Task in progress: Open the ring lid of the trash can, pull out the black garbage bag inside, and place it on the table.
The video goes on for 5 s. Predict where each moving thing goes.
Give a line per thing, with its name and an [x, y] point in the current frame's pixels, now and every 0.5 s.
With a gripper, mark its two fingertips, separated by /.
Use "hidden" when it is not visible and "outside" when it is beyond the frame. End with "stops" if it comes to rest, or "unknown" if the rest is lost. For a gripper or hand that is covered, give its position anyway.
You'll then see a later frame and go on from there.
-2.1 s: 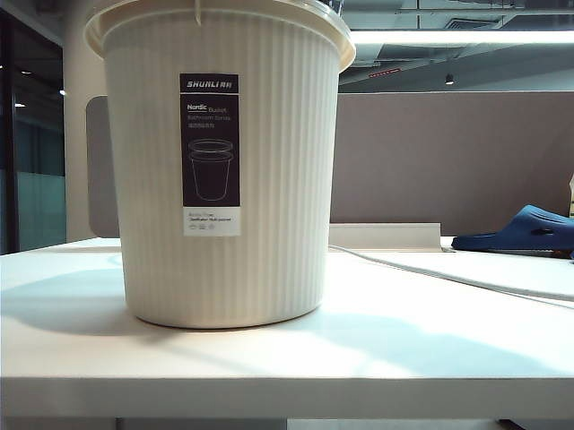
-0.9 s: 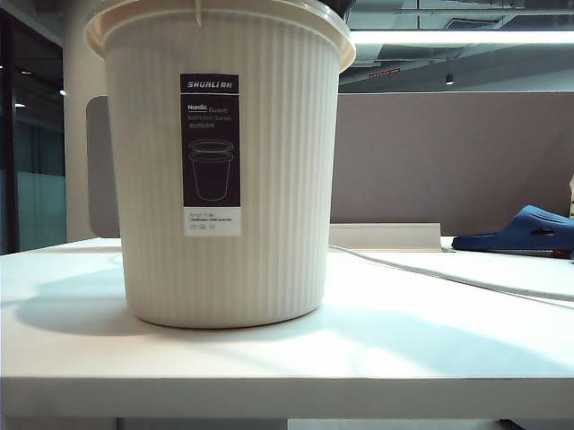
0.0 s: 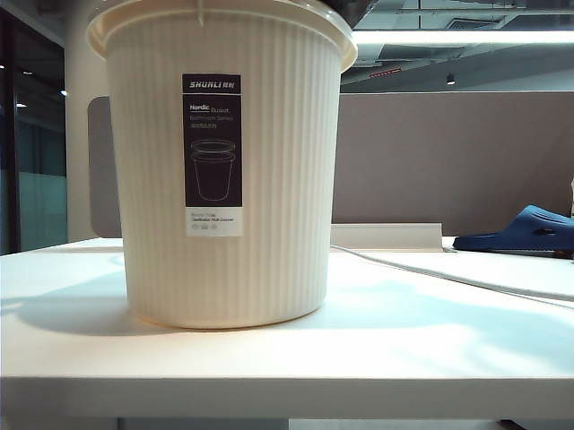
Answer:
black garbage bag: [294, 0] [340, 0] [437, 0] [519, 0] [523, 11] [500, 37] [571, 53] [479, 83] [501, 106] [506, 123] [499, 138]

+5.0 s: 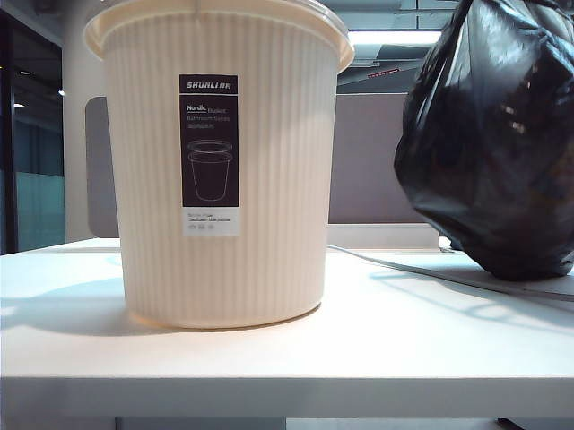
black garbage bag: [499, 139] [490, 150] [471, 154] [467, 157] [463, 161] [465, 149] [465, 146] [471, 168] [475, 187] [475, 193] [475, 192]
robot's right gripper: [461, 2]/[462, 2] [425, 16]/[425, 16] [389, 13]/[389, 14] [396, 36]/[397, 36] [390, 35]/[391, 35] [402, 0]/[403, 1] outside [434, 14]/[435, 15] [455, 43]/[456, 43] [463, 69]/[464, 70] [449, 59]/[475, 68]

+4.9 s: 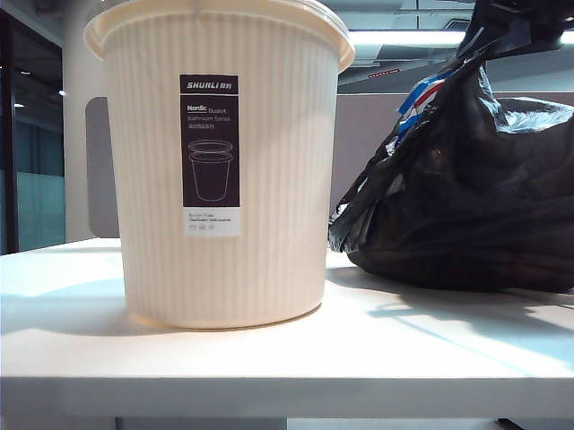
robot's left gripper: outside outside outside outside outside outside outside outside outside outside [7, 47]/[9, 43]
robot's right gripper: [455, 61]/[469, 66] [451, 37]/[485, 49] [461, 43]/[500, 55] [467, 58]/[510, 72] outside/[535, 8] outside outside outside outside [537, 65]/[551, 82] [558, 118]/[559, 118]

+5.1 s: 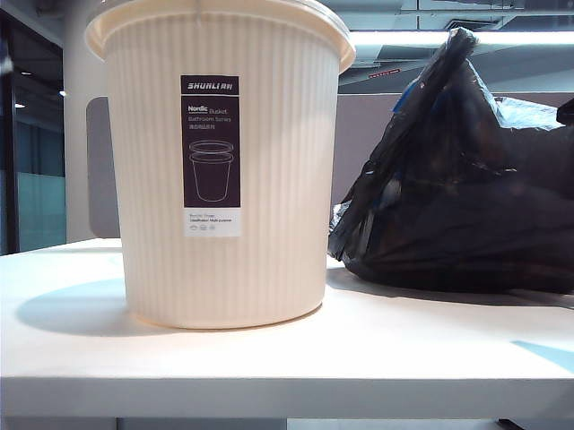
robot's left gripper: [7, 68]/[10, 65] [12, 124]/[13, 123] [14, 151]/[15, 150] [6, 182]/[8, 182] outside outside [9, 192]/[11, 192] outside outside stops
robot's right gripper: [560, 118]/[561, 119] [567, 168]/[568, 168] outside outside outside outside outside outside outside outside outside

